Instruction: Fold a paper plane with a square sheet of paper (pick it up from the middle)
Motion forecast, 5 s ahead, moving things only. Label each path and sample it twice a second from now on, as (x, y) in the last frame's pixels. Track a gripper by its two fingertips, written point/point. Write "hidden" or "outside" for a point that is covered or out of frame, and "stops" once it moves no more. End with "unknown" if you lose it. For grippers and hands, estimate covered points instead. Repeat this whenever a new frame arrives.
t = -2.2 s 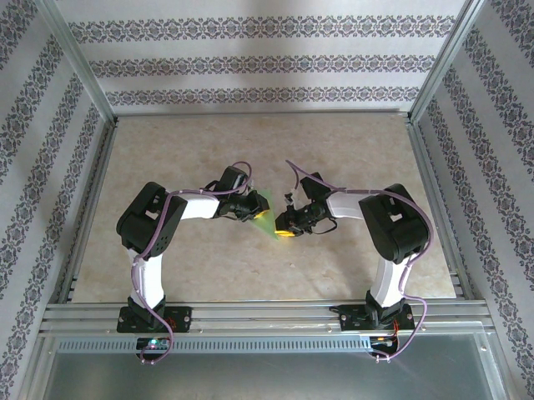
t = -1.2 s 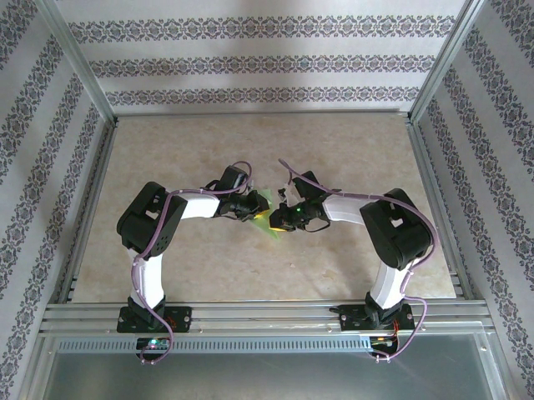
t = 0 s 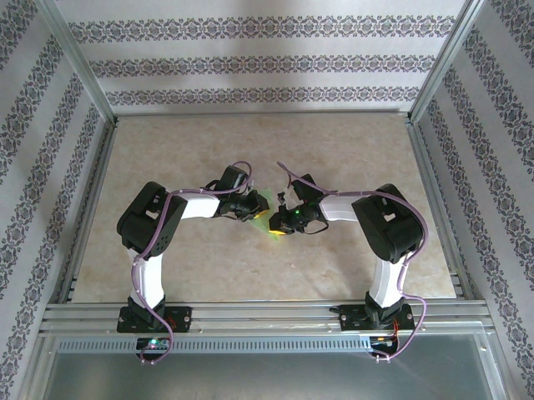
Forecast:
robot's right gripper: (268, 230)/(270, 231) (271, 233)/(272, 233) (272, 236)/(273, 236) (273, 240)/(274, 240) (276, 244)/(277, 244) (268, 222)/(269, 222) (271, 231)/(272, 231) stops

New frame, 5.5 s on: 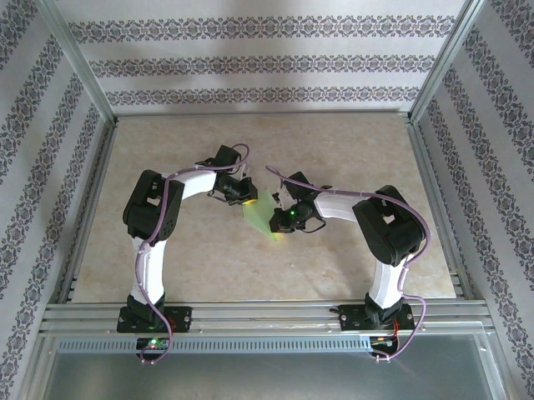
green folded paper: (259, 212) (259, 212) (259, 212) (259, 212) (259, 212) (259, 212) (259, 212) (259, 212) (259, 212) (259, 212) (260, 188)
robot's left gripper: (254, 200)/(256, 199) (241, 192)/(243, 191) (249, 192)/(251, 191) (257, 201)/(259, 200) (257, 201)/(259, 200) (257, 201)/(259, 201) (257, 202)/(258, 201) (257, 201)/(259, 201) (250, 192)/(258, 186) (239, 207)/(249, 199) (233, 198)/(242, 187)
robot's right gripper: (272, 232)/(272, 232) (272, 232)/(272, 232) (272, 232)/(272, 232) (271, 232)/(271, 232) (265, 217)/(265, 217) (264, 222)/(264, 222) (274, 235)/(274, 235) (280, 245)/(280, 245) (276, 214)/(284, 215) (265, 209)/(270, 210) (265, 197)/(265, 197)

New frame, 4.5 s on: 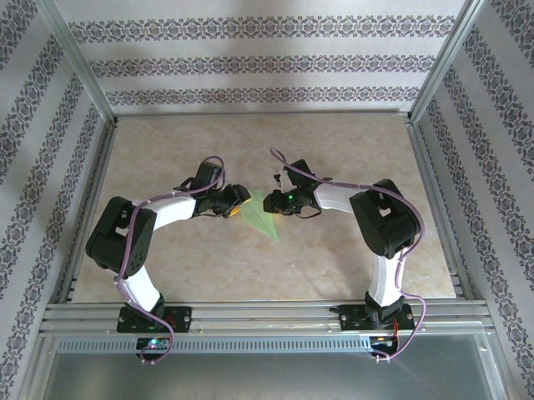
green folded paper: (259, 212) (260, 188) (258, 174) (256, 170) (256, 168) (248, 177) (220, 183) (232, 193) (239, 197) (244, 200) (244, 200)
robot's left gripper: (239, 207)/(249, 199) (233, 197)/(242, 187) (251, 178)/(258, 169) (257, 171)/(259, 167) (259, 168)/(259, 167) (250, 178)/(250, 177) (226, 179)/(228, 179) (233, 194)/(234, 195) (243, 203)/(249, 207) (271, 204)/(281, 206) (232, 205)/(235, 204)
robot's right gripper: (264, 209)/(270, 210) (265, 196)/(265, 196) (263, 168)/(264, 168) (262, 166)/(262, 166) (263, 163)/(263, 165) (287, 158)/(292, 165) (304, 174)/(320, 179) (310, 180)/(327, 185) (314, 181)/(332, 187) (319, 181)/(336, 189) (311, 184)/(327, 192)

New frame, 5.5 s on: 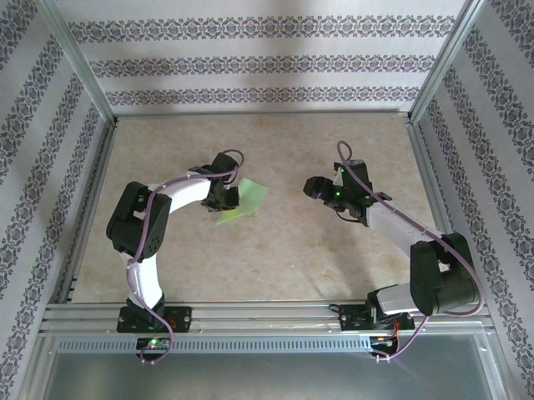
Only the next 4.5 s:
green folded paper: (242, 201) (252, 204) (258, 209) (260, 210) (260, 209) (263, 207) (285, 203) (297, 205) stops
robot's left gripper: (230, 207)/(231, 207) (244, 213)/(244, 213) (253, 220)/(254, 220) (253, 220)/(254, 220) (253, 220)/(254, 220) (249, 217)/(251, 216) (252, 201)/(264, 200) (272, 209)/(286, 219) (278, 214)/(289, 227) (283, 218)/(290, 228)
robot's right gripper: (307, 187)/(322, 196) (298, 192)/(313, 201) (281, 211)/(289, 219) (274, 210)/(279, 214) (266, 209)/(269, 212) (267, 210)/(267, 210) (290, 204)/(290, 204) (299, 208)/(300, 208) (301, 209)/(301, 209) (299, 213)/(300, 213)

